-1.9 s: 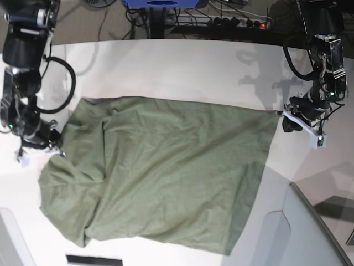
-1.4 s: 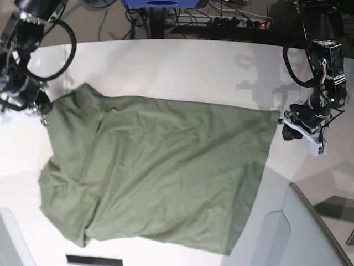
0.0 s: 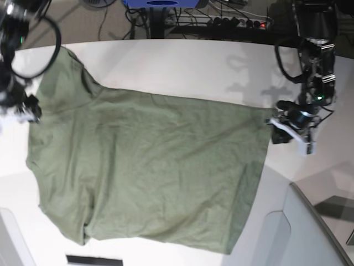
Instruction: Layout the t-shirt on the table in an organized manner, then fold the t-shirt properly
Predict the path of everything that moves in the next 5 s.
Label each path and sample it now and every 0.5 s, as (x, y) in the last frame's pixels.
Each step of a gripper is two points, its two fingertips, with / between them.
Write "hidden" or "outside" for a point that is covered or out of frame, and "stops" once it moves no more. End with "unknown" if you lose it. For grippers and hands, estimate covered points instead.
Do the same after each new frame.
green t-shirt: (145, 160) (145, 158) (145, 152) (153, 146) (153, 146) (151, 146) (148, 144) (147, 142) (148, 139) stops
robot's left gripper: (280, 142)/(273, 142) (256, 134)/(256, 134) (262, 113)/(262, 113) (275, 128)/(274, 128) (274, 132)/(274, 132) (272, 132)/(271, 132) (273, 130)/(273, 130) (273, 108)/(272, 108) (273, 120)/(273, 120) (321, 100)/(313, 102) (317, 89)/(295, 94)
robot's right gripper: (39, 123)/(36, 120) (51, 124)/(51, 124) (52, 98)/(52, 98) (45, 128)/(45, 128) (54, 145)/(54, 145) (33, 130)/(33, 129) (40, 138)/(40, 138) (58, 105)/(58, 105) (50, 111)/(50, 111) (28, 103)/(28, 103) (36, 106)/(24, 85)

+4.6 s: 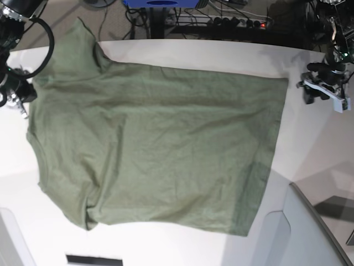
green t-shirt: (148, 138) (148, 138) (148, 138) (148, 138) (149, 139) (153, 140) (146, 186) (139, 236) (138, 241) (148, 182) (147, 174)
robot's left gripper: (321, 97)/(308, 101) (309, 84)/(288, 89) (292, 77)/(273, 83) (279, 89)/(264, 93) (292, 111)/(292, 111) (317, 123)/(316, 123) (284, 191)/(284, 191) outside (286, 239)/(286, 238) (271, 158)/(270, 158) (274, 135)/(274, 135)
robot's right gripper: (33, 102)/(31, 97) (41, 99)/(28, 79) (46, 93)/(35, 79) (53, 97)/(43, 85) (36, 99)/(36, 98) (19, 98)/(18, 98) (17, 179)/(16, 178) outside (16, 218)/(15, 217) (47, 139)/(46, 139) (49, 119)/(49, 118)

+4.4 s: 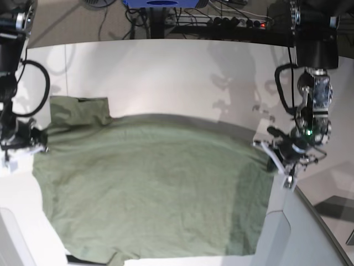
green t-shirt: (148, 183) (147, 176) (147, 168) (147, 167) stops
robot's left gripper: (272, 168)/(271, 168) (274, 141)/(274, 141) (271, 117)/(270, 117) (270, 118)/(270, 118) (287, 140)/(256, 132) (291, 132)/(287, 132) (290, 131)/(289, 131) (293, 129)/(293, 129) (308, 128)/(308, 128) (312, 115)/(312, 115) (312, 115)/(312, 115)
robot's right gripper: (45, 149)/(45, 149) (48, 122)/(48, 122) (48, 105)/(48, 105) (48, 107)/(48, 106) (28, 133)/(23, 130) (57, 102)/(57, 102) (82, 94)/(82, 94) (96, 71)/(96, 71) (67, 91)/(53, 81) (61, 79)/(52, 71) (58, 80)/(50, 72)

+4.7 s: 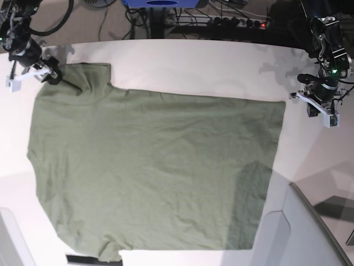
green t-shirt: (146, 165) (146, 164) (146, 164) (145, 163) (145, 163) (145, 163) (145, 163) (145, 163) (145, 163) (148, 160) (151, 155)
robot's left gripper: (312, 115)/(312, 115) (312, 115)/(312, 115) (312, 117)/(312, 117) (309, 106)/(309, 106) (316, 99)/(308, 101) (316, 99)/(308, 101) (316, 100)/(308, 102) (303, 91)/(284, 99) (295, 102)/(278, 112) (276, 113)/(263, 120) (271, 100)/(271, 101)
robot's right gripper: (59, 81)/(50, 73) (58, 77)/(50, 70) (56, 67)/(55, 67) (57, 58)/(57, 57) (64, 68)/(50, 59) (62, 75)/(52, 67) (78, 75)/(67, 68) (73, 68)/(73, 68) (75, 68)/(74, 68) (74, 68)/(74, 68) (65, 70)/(65, 70)

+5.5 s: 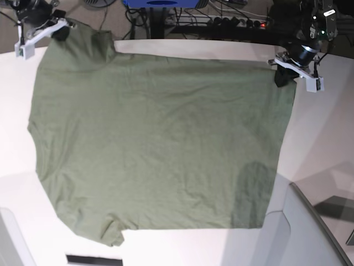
green t-shirt: (152, 137) (153, 149) (152, 167) stops
robot's left gripper: (280, 84)/(279, 84) (281, 115)/(281, 116) (271, 144)/(271, 144) (267, 147)/(267, 147) (268, 155)/(268, 155) (320, 147)/(294, 161) (303, 103)/(280, 115) (305, 102)/(282, 114) (315, 111)/(287, 119) stops
robot's right gripper: (67, 43)/(66, 43) (59, 112)/(59, 112) (56, 160)/(56, 160) (66, 169)/(66, 169) (80, 183)/(62, 173) (50, 151)/(32, 131) (57, 116)/(47, 93) (57, 116)/(46, 93) (59, 154)/(37, 141) (62, 162)/(43, 151) (59, 157)/(47, 150)

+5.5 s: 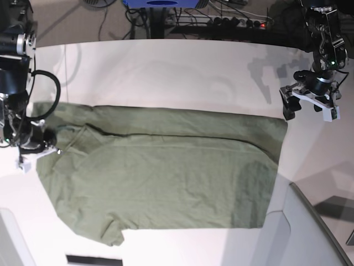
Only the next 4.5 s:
robot's left gripper: (315, 110)/(288, 118) (315, 110)/(288, 118) (315, 110)/(288, 118) (314, 105)/(288, 113) (314, 105)/(288, 113) (315, 105)/(288, 113) (312, 102)/(286, 110) stops
robot's right gripper: (55, 148)/(52, 147) (54, 160)/(53, 160) (61, 162)/(44, 153) (58, 149)/(48, 143) (52, 146)/(52, 145) (28, 168)/(28, 168) (45, 86)/(45, 86) (68, 95)/(68, 95) (59, 110)/(57, 91) (55, 123)/(54, 107)

